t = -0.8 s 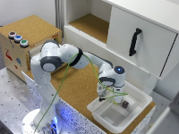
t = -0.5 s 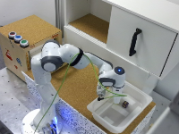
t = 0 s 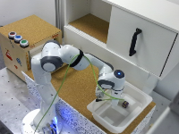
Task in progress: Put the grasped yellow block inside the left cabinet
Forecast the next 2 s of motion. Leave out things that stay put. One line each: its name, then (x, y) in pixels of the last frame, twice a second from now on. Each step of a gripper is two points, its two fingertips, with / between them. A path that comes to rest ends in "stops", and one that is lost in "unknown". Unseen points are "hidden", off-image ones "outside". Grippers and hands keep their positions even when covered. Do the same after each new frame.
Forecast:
gripper: (116, 103)/(118, 94) (116, 103)/(118, 95) (117, 101)/(117, 97) (117, 91)/(117, 87) (109, 73)/(106, 70)

